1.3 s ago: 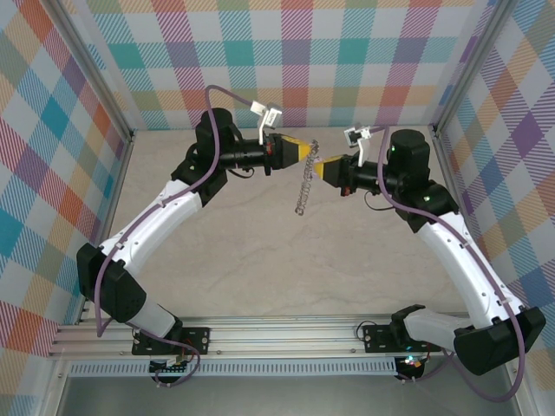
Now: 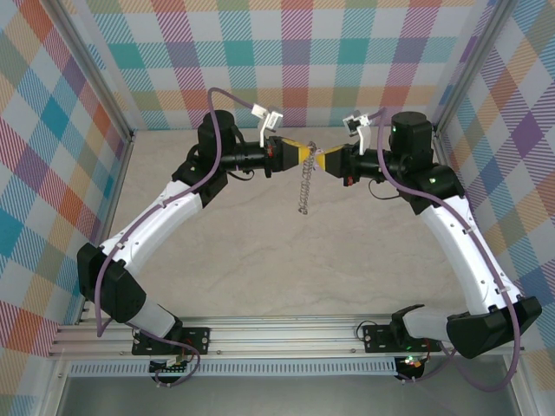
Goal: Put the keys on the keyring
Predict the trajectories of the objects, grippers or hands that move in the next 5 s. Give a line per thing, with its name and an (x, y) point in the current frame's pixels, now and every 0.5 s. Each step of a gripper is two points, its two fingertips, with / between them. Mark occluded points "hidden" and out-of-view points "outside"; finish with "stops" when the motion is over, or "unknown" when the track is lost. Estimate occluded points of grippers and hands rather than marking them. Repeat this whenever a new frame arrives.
metal keyring plate with rings: (306, 178) (306, 180) (306, 182) (308, 182) (309, 181) (306, 186) (309, 183) (308, 187) (302, 192) (289, 184) (269, 191)
key with purple tag: (315, 161) (315, 164) (316, 167) (316, 167) (316, 166) (316, 164) (315, 159) (314, 165) (307, 170) (286, 171) (263, 206)
robot's left gripper: (308, 152)/(308, 152) (308, 153)/(308, 153) (308, 153)/(308, 153) (308, 153)/(308, 153) (308, 156)/(308, 156) (308, 157)/(308, 157) (308, 156)/(308, 156) (304, 157)/(308, 161) (284, 156)/(292, 160) (255, 147)/(265, 148) (252, 149)/(261, 149)
robot's right gripper: (318, 158)/(318, 158) (314, 171)/(314, 171) (315, 170)/(315, 170) (317, 157)/(317, 157) (319, 163)/(319, 162) (319, 163)/(319, 163) (317, 155)/(317, 155) (316, 163)/(316, 163) (309, 174)/(309, 174) (290, 160)/(290, 160) (261, 209)/(261, 209)

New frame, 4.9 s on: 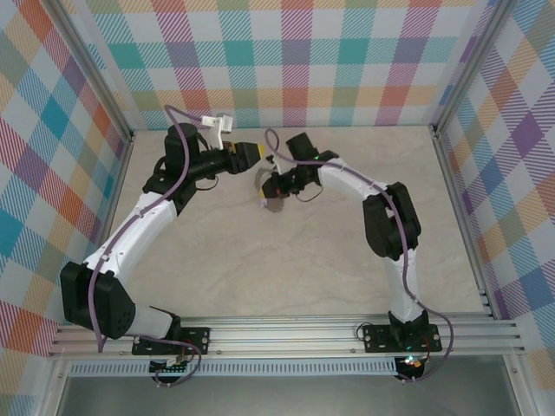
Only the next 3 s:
metal keyring plate with rings: (270, 188) (267, 203) (268, 214) stops
key with purple tag: (264, 200) (260, 230) (256, 245) stops
robot's left gripper: (252, 147)/(262, 148) (249, 154)/(259, 153) (241, 160)/(259, 159) (196, 170)/(225, 167) (158, 203)/(190, 197) (176, 213)/(206, 211) (180, 207)/(208, 206)
robot's right gripper: (263, 196)/(263, 196) (258, 229)/(258, 229) (263, 226)/(284, 227) (351, 183)/(380, 191) (381, 200)/(413, 208) (380, 206)/(410, 212) (371, 200)/(399, 203)

